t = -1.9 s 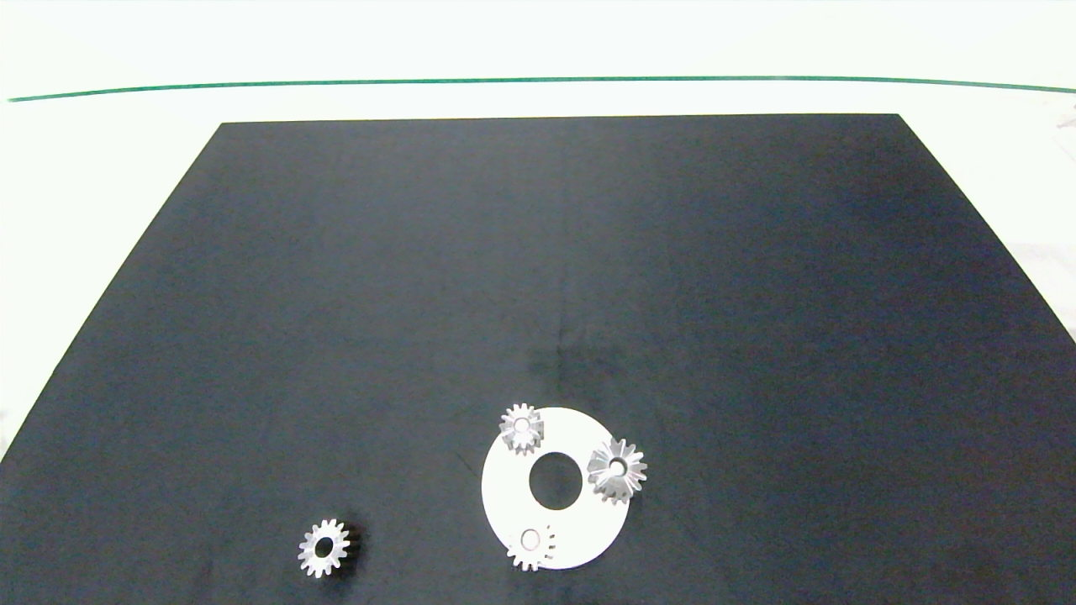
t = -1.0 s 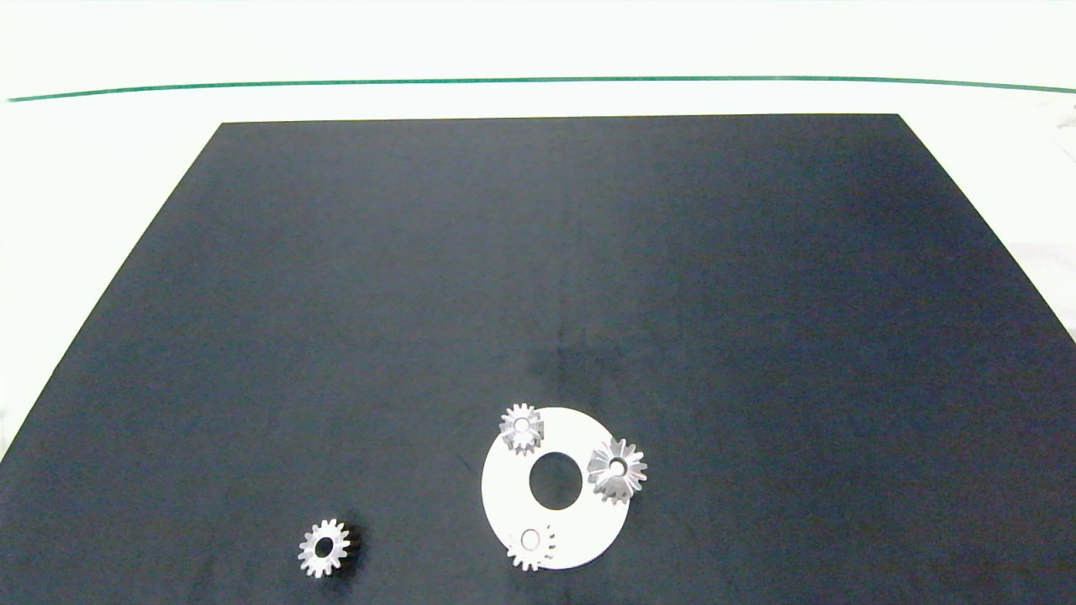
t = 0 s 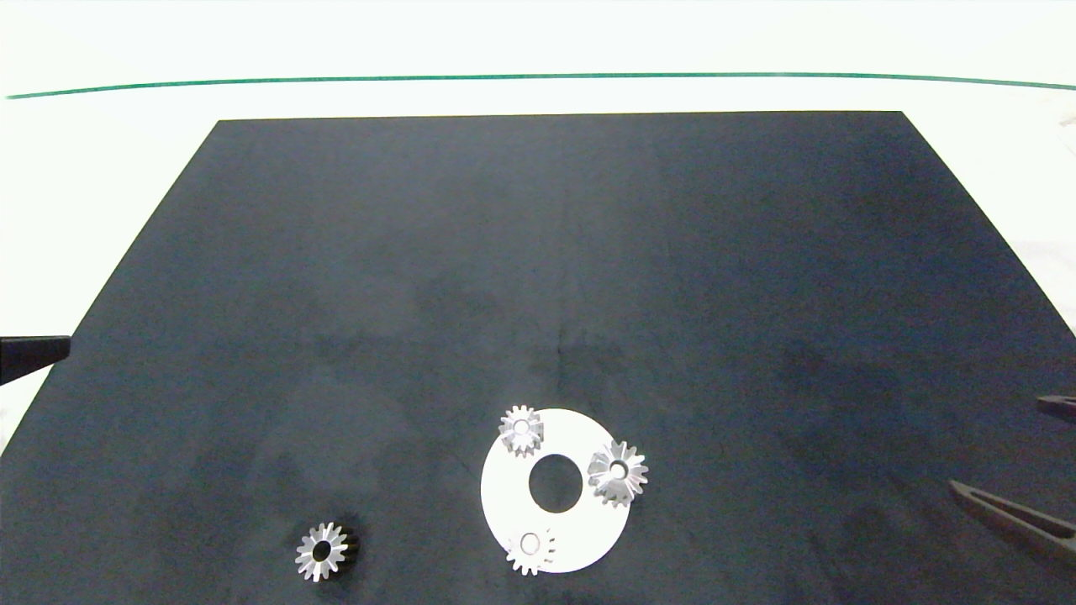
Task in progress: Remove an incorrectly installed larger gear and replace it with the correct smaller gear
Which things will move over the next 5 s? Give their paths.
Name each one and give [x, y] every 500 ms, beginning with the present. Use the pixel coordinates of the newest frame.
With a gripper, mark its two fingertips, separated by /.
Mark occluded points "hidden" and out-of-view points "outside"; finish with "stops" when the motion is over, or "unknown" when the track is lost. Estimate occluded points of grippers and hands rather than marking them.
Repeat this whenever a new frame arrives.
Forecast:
larger silver gear: [617, 474] [617, 474] [617, 474] [617, 474] [617, 474] [617, 474] [616, 475] [615, 477] [614, 479] [627, 490] [662, 490]
robot's left gripper: outside/[60, 347] outside/[34, 348] outside/[11, 346] outside/[13, 350] outside/[11, 352] outside/[13, 359] outside/[17, 368] outside/[18, 370] outside/[18, 370] stops
robot's right gripper: [952, 479]/[1042, 399] [709, 500]/[768, 390] [620, 509]/[681, 405] [601, 523]/[659, 423] [593, 514]/[645, 426] [599, 498]/[643, 429] [596, 488]/[630, 435] [596, 483]/[622, 443] [598, 481]/[614, 454] [612, 489]/[628, 461] [637, 486]/[654, 457]

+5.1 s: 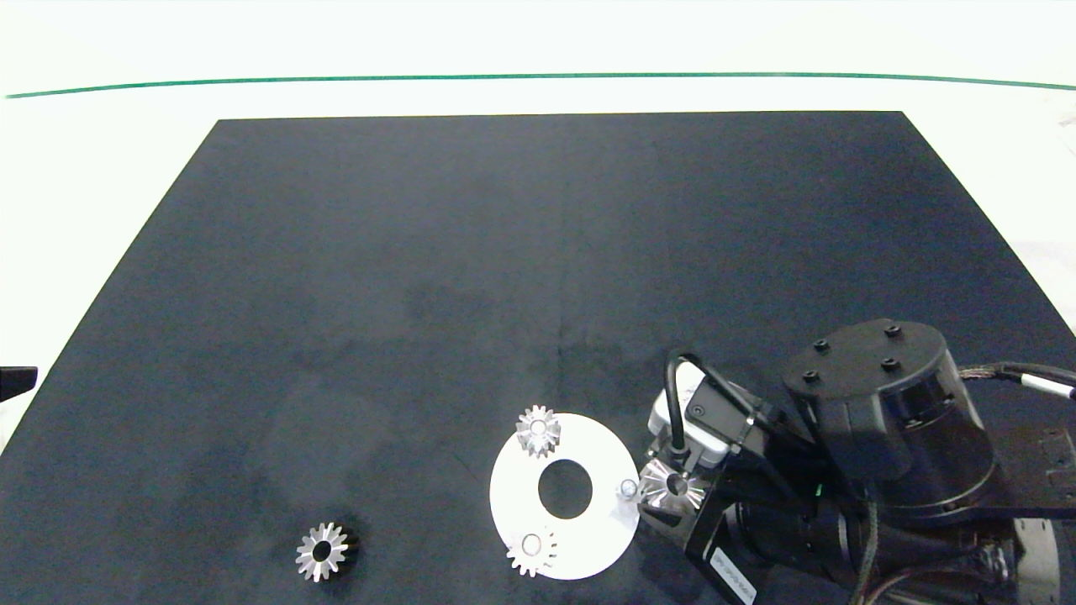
larger silver gear: [672, 489] [714, 460] [730, 455] stops
robot's left gripper: outside/[22, 377] outside/[22, 378] outside/[22, 378] outside/[23, 378] outside/[67, 392] [88, 387]/[212, 425] [198, 446]/[306, 502] [203, 488]/[313, 536] [246, 515]/[351, 576] [267, 526]/[367, 587] [295, 529]/[392, 585]
robot's right gripper: [649, 488]/[666, 459] [707, 472]/[724, 449] [711, 452]/[730, 431] [690, 485]/[754, 414] [745, 483]/[821, 415] [813, 470]/[896, 393] [860, 457]/[942, 370] [865, 479]/[943, 383] [863, 481]/[940, 386] stops

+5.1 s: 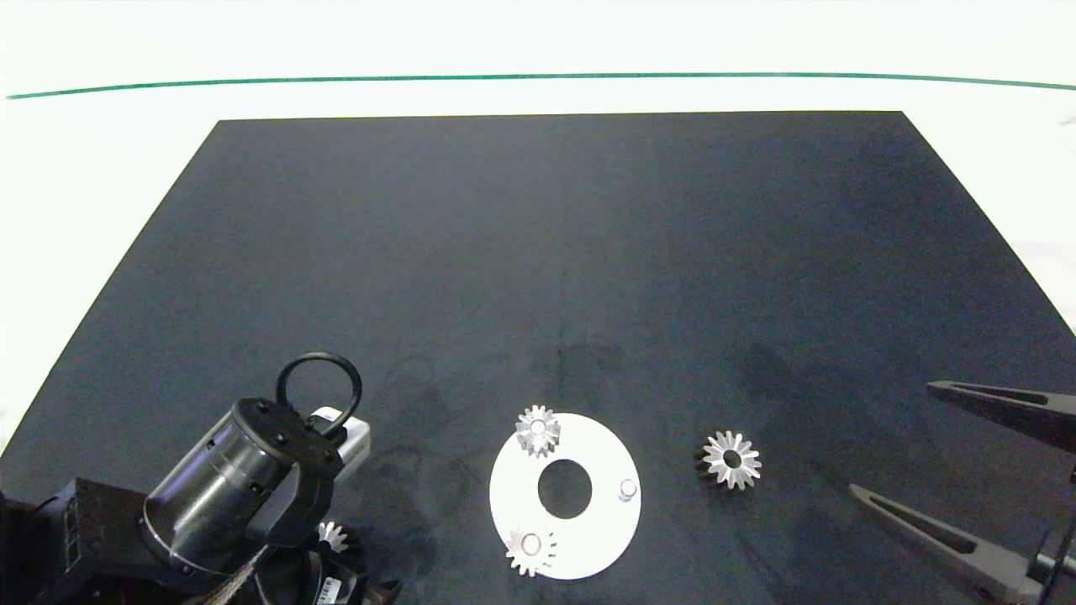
smaller silver gear: [326, 550] [326, 550] [326, 550] [331, 551] [337, 552] [343, 553] [347, 546] [364, 509] [427, 479] [514, 493] hidden
robot's left gripper: [296, 531]/[392, 587] [298, 537]/[389, 588] [301, 542]/[378, 584] [311, 544]/[373, 578] [315, 557]/[361, 584] [329, 548]/[361, 566] [341, 541]/[358, 550] [353, 506]/[369, 515] [419, 477]/[435, 488] [503, 492]/[520, 508] [587, 473]/[605, 489]
robot's right gripper: [858, 481]/[935, 386] [857, 479]/[934, 384] [855, 487]/[931, 391] [854, 487]/[931, 392] [854, 487]/[931, 391] [850, 488]/[926, 393] [846, 491]/[922, 396] [848, 488]/[925, 393] [873, 463]/[952, 368] [927, 435]/[1007, 339] [965, 432]/[1046, 326]

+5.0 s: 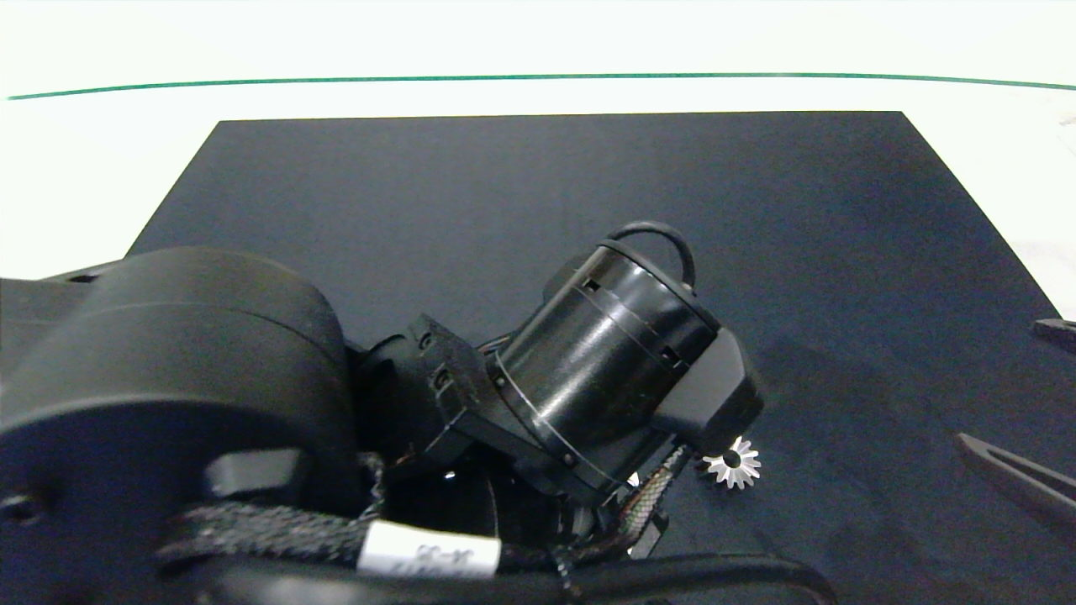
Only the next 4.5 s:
robot's left gripper: [587, 473]/[605, 489] [613, 463]/[631, 478] [638, 478]/[656, 494] [630, 474]/[646, 489] [628, 470]/[642, 485] [628, 477]/[643, 492] [612, 459]/[663, 512] [594, 441]/[684, 532] [503, 358]/[599, 424] [297, 297]/[409, 323]
robot's right gripper: [965, 432]/[1046, 326] [1028, 429]/outside [1074, 417]/outside [1072, 429]/outside outside outside outside outside outside outside

